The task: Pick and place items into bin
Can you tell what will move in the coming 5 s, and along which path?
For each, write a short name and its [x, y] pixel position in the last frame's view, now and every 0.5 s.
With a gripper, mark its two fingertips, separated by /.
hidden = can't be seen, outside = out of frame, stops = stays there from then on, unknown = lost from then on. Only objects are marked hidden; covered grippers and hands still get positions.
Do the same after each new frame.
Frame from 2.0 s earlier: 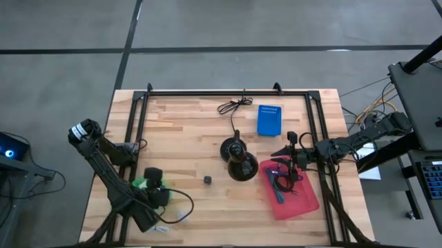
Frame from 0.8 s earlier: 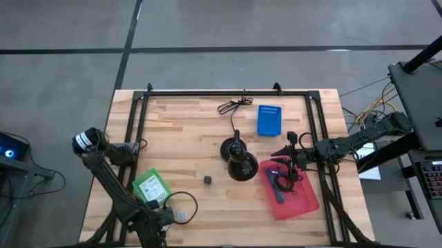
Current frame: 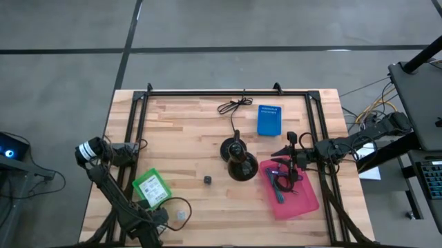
white coiled cable: [158, 229] [158, 229] [158, 229] [158, 229] [158, 229] hidden hidden [209, 195] [215, 196] [222, 198] [226, 197]
robot's left gripper: [149, 226]/[151, 234] [149, 226]/[151, 233] [150, 224]/[152, 231] [151, 228]/[151, 229] [150, 232]/[150, 233] [177, 218]/[177, 219] [198, 196]/[198, 197] [208, 192]/[208, 193] [215, 188]/[215, 188] [220, 192]/[220, 193] [226, 191]/[226, 192]
robot's right gripper: [270, 159]/[270, 157] [270, 159]/[270, 157] [270, 159]/[270, 157] [270, 159]/[270, 157] [270, 159]/[270, 157] [270, 159]/[270, 157] [272, 166]/[271, 163] [276, 175]/[275, 173] [274, 191]/[272, 185] [249, 199]/[246, 191] [235, 202]/[233, 194]

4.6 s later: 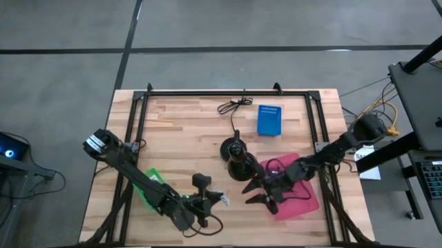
white coiled cable: [223, 198] [227, 197] [231, 196] [234, 195] [236, 194] [239, 193] [242, 192] [260, 181] [272, 173] stops
robot's left gripper: [222, 194]/[222, 195] [227, 189]/[227, 190] [232, 190]/[232, 190] [234, 192]/[234, 192] [236, 190]/[236, 191] [237, 191]/[237, 194] [236, 189]/[235, 198] [233, 193]/[232, 201] stops
robot's right gripper: [245, 202]/[242, 194] [234, 202]/[232, 195] [234, 202]/[232, 195] [233, 198]/[231, 191] [233, 197]/[231, 191] [232, 195]/[232, 194] [238, 192]/[238, 192] [256, 178]/[256, 178] [270, 174]/[270, 174] [273, 172]/[273, 170] [273, 174]/[273, 170]

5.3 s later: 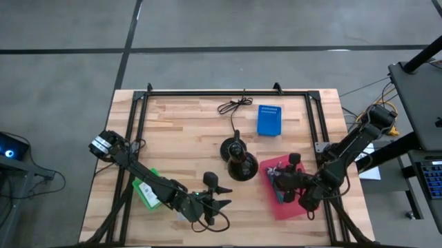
white coiled cable: [274, 172] [275, 173] [276, 175] [275, 181] [273, 189] stops
robot's left gripper: [231, 191]/[231, 199] [231, 191]/[231, 199] [231, 191]/[231, 199] [231, 191]/[231, 199] [230, 191]/[229, 199] [215, 194]/[214, 203] [192, 209]/[192, 218] [185, 207]/[186, 216] [185, 206]/[187, 215] [184, 209]/[185, 222] [183, 209]/[184, 221]
robot's right gripper: [272, 175]/[272, 171] [274, 175]/[274, 171] [275, 182]/[275, 176] [282, 189]/[281, 178] [279, 178]/[280, 167] [276, 165]/[279, 155] stops

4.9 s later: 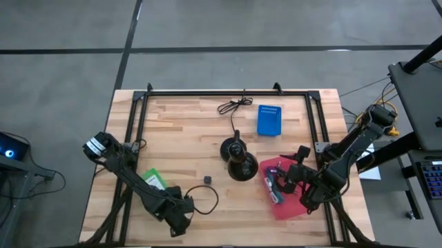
white charger plug: [182, 216] hidden hidden hidden [208, 200] [217, 196] [223, 192] [227, 191] [229, 191] stops
robot's left gripper: [183, 209]/[184, 221] [182, 209]/[184, 220] [182, 212]/[182, 218] [196, 211]/[195, 218] [208, 194]/[208, 202] [218, 189]/[219, 197] [225, 187]/[226, 195] [229, 186]/[230, 195] [231, 185]/[231, 193] stops
robot's right gripper: [275, 166]/[279, 156] [275, 166]/[279, 156] [275, 166]/[279, 156] [275, 166]/[279, 156] [267, 172]/[269, 163] [258, 186]/[259, 178] [248, 196]/[248, 193] [244, 199]/[245, 197] [241, 195]/[242, 195] [234, 194]/[235, 194] [231, 194]/[231, 194]

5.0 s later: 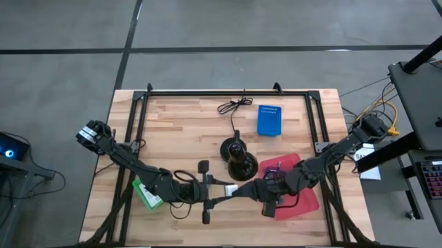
white charger plug: [231, 190] [232, 191] [232, 190] [232, 181] [238, 168] [256, 136] [268, 108] [270, 98] [269, 102] [268, 106] [267, 112]
robot's left gripper: [233, 184]/[234, 193] [234, 184]/[234, 193] [234, 185]/[234, 194] [232, 177]/[233, 196] [218, 173]/[220, 192] [209, 172]/[213, 191] [207, 168]/[213, 186] stops
robot's right gripper: [231, 194]/[231, 194] [230, 192]/[230, 192] [230, 192]/[230, 192] [230, 183]/[230, 183] [234, 171]/[235, 169] [255, 149]/[255, 143] [266, 111]/[268, 104] [267, 97]/[269, 90] [265, 100]/[267, 94] [266, 108]/[268, 103] [266, 115]/[267, 110]

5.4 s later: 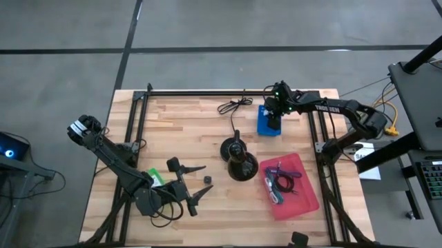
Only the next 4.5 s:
robot's right gripper: [265, 116]/[267, 111] [264, 115]/[266, 109] [262, 109]/[263, 103] [267, 121]/[267, 114] [278, 138]/[277, 131] [277, 143]/[275, 135] stops

